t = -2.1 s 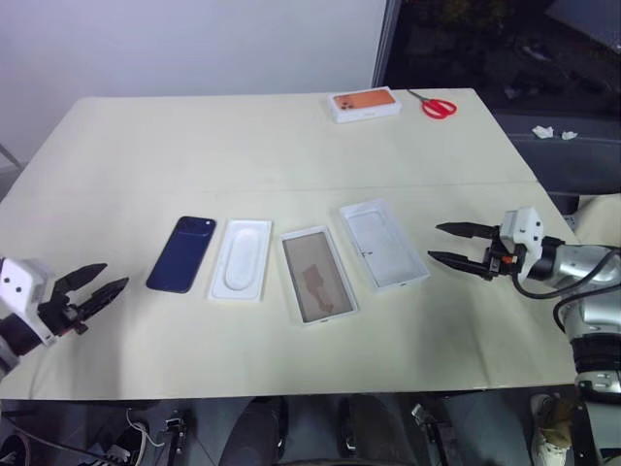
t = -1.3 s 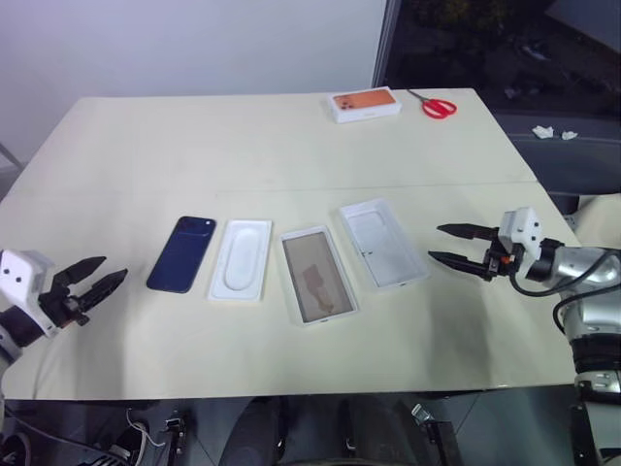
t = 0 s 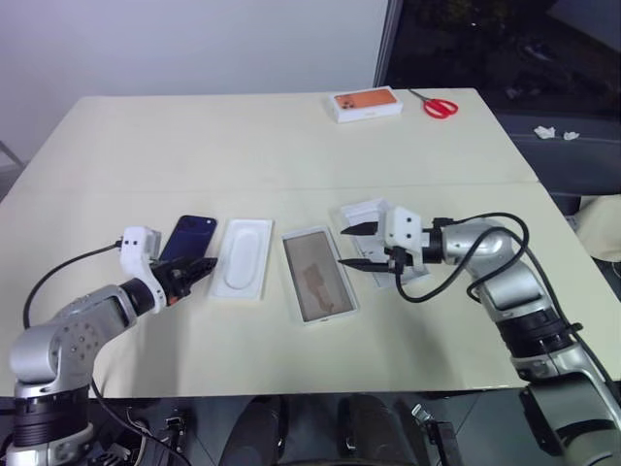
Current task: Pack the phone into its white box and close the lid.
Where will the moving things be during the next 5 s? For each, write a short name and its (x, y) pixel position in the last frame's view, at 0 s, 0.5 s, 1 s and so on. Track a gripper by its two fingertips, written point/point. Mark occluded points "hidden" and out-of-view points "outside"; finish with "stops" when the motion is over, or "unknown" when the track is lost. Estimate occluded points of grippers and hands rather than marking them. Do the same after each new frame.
white insert tray: (242, 259) (244, 259) (248, 259) (251, 259) (268, 258) (288, 255) (305, 257) (312, 277) (315, 276) stops
left gripper: (213, 260)/(218, 258) (223, 259)/(226, 259) (232, 256)/(231, 259) (241, 253)/(237, 258) (254, 249)/(252, 252) (273, 245)/(270, 249) (289, 243)/(287, 246) (294, 247)/(292, 250) (261, 244)/(269, 250) (228, 241)/(246, 250) (201, 241)/(226, 252)
right gripper: (340, 232)/(337, 261) (336, 229)/(333, 258) (334, 223)/(329, 252) (331, 217)/(325, 247) (335, 219)/(329, 247) (340, 221)/(334, 249) (344, 223)/(338, 249) (345, 223)/(340, 249) (329, 238)/(325, 256) (313, 253)/(311, 263) (304, 266)/(304, 269)

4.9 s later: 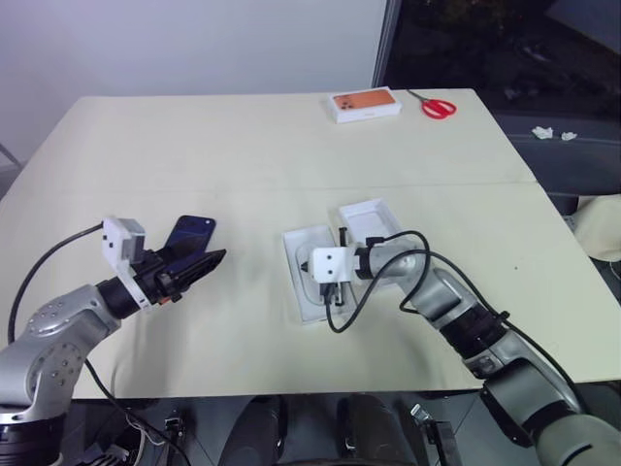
dark blue phone: (181, 254) (181, 254) (181, 254) (181, 254) (181, 254) (181, 254) (180, 254) (176, 255) (175, 257) (188, 260) (197, 262)
white insert tray: (318, 274) (320, 273) (318, 274) (310, 262) (304, 254) (300, 248) (299, 248) (296, 248) stops
white box base: (318, 275) (318, 275) (318, 275) (310, 262) (304, 254) (300, 249) (299, 249) (296, 249) stops
left gripper: (202, 239)/(227, 249) (199, 248)/(222, 260) (201, 249)/(224, 262) (200, 248)/(225, 260) (198, 248)/(223, 260) (193, 246)/(218, 258) (172, 236)/(193, 246) (140, 245)/(156, 248) (161, 250)/(160, 255) (169, 254)/(169, 259) (179, 254)/(178, 260)
right gripper: (300, 265)/(300, 268) (323, 272)/(323, 275) (351, 318)/(351, 321) (321, 306)/(321, 309) (302, 295)/(302, 298) (269, 269)/(269, 272) (250, 227)/(250, 230) (221, 245)/(221, 248) (213, 259)/(213, 262) (214, 255)/(214, 258) (219, 256)/(219, 259)

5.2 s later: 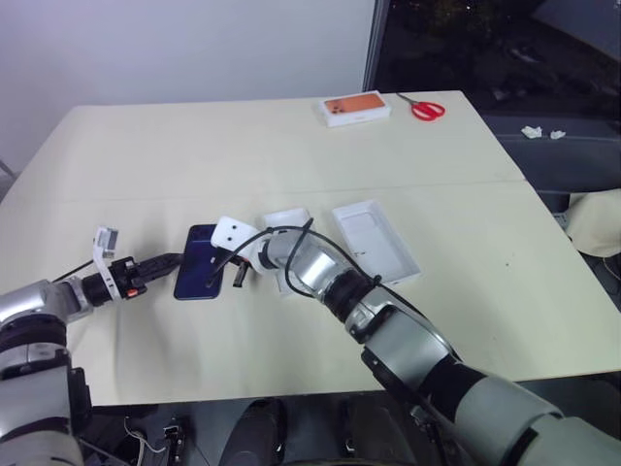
left gripper: (182, 254)/(181, 260) (185, 254)/(184, 260) (189, 254)/(186, 260) (193, 254)/(189, 260) (193, 256)/(189, 262) (193, 257)/(189, 263) (202, 257)/(198, 264) (216, 257)/(212, 266) (209, 260)/(203, 269) (201, 263)/(197, 270) (199, 264)/(197, 269)

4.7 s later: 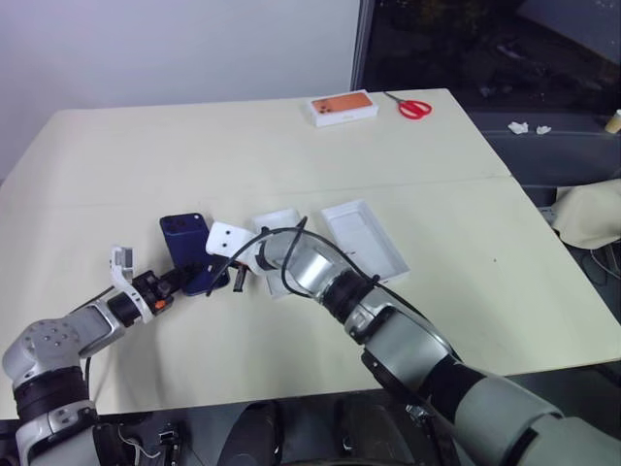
dark blue phone: (194, 253) (193, 252) (188, 253) (187, 252) (192, 253) (197, 254) (201, 250) (204, 245) (229, 242) (263, 247) (275, 252)
white box lid: (366, 245) (366, 245) (369, 244) (371, 244) (373, 244) (371, 244) (373, 244) (375, 245) stops
left gripper: (199, 264)/(196, 270) (200, 263)/(197, 268) (196, 260)/(194, 265) (194, 259)/(192, 264) (200, 261)/(198, 266) (204, 262)/(202, 267) (207, 258)/(205, 263) (210, 255)/(208, 260) (230, 248)/(228, 254) (258, 243)/(255, 252) (252, 241)/(248, 257)
right gripper: (216, 260)/(216, 263) (216, 258)/(216, 261) (221, 227)/(216, 241) (289, 274)/(290, 300) (292, 276)/(294, 297) (287, 277)/(285, 291) (281, 270)/(279, 292) (275, 263)/(272, 294) (294, 255)/(291, 288) (309, 253)/(304, 283) (308, 248)/(302, 279)

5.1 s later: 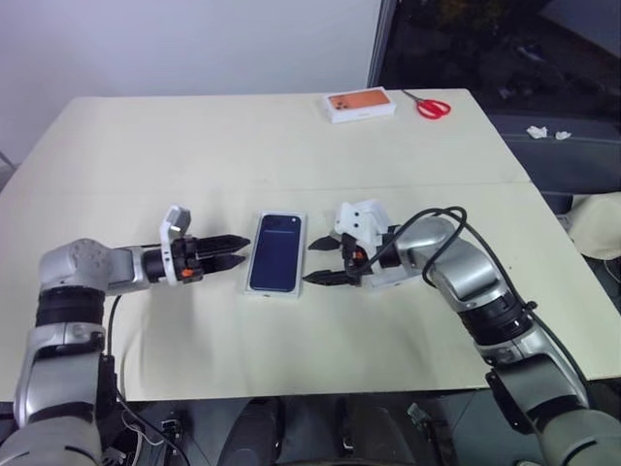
dark blue phone: (277, 252) (278, 252) (286, 253) (316, 257) (322, 257) (323, 259) (325, 263) (325, 263) (324, 263) (317, 264) (310, 265)
white box base: (277, 254) (278, 254) (287, 255) (317, 259) (322, 259) (324, 261) (326, 265) (326, 265) (325, 265) (318, 265) (310, 266)
white box lid: (379, 245) (382, 245) (387, 245) (402, 245) (403, 245) stops
left gripper: (250, 241)/(246, 258) (225, 237)/(222, 240) (264, 244)/(262, 248) (291, 252)/(290, 255) (298, 249)/(296, 253) (293, 251)/(294, 256) (270, 251)/(283, 256) (266, 251)/(279, 257) (266, 251)/(279, 257) stops
right gripper: (308, 248)/(302, 279) (310, 244)/(310, 248) (313, 252)/(313, 255) (342, 251)/(342, 254) (348, 254)/(348, 257) (350, 253)/(350, 256) (355, 253)/(355, 256) (353, 266)/(353, 269) (354, 268)/(354, 271) (353, 261)/(352, 267) (353, 255)/(351, 263)

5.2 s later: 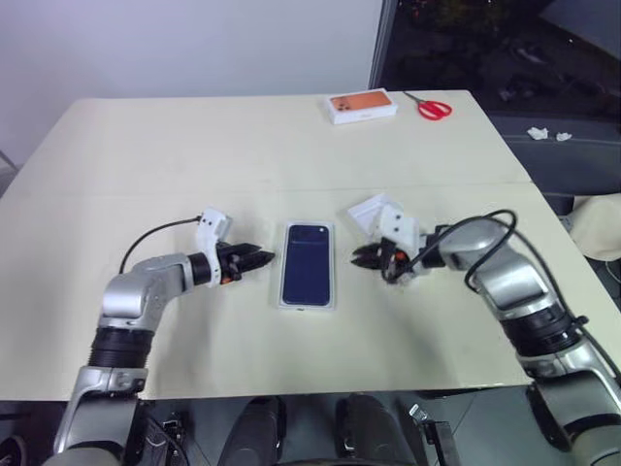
white box lid: (402, 240) (404, 240) (404, 240) (404, 240) (404, 240) (402, 240) (385, 232) (315, 210) (265, 199) (250, 216) (247, 236)
left gripper: (262, 247)/(276, 254) (236, 238)/(257, 257) (230, 231)/(252, 258) (240, 232)/(262, 257) (244, 230)/(268, 254) (245, 228)/(270, 251) (241, 226)/(266, 249) (218, 215)/(245, 242) (199, 207)/(227, 236) stops
right gripper: (352, 252)/(350, 261) (369, 237)/(354, 259) (385, 240)/(359, 262) (392, 246)/(365, 264) (392, 249)/(365, 267) (386, 252)/(368, 264) (366, 249)/(361, 252) (307, 221)/(301, 221) (262, 206)/(257, 203) (246, 219)/(241, 216) (243, 234)/(238, 231)

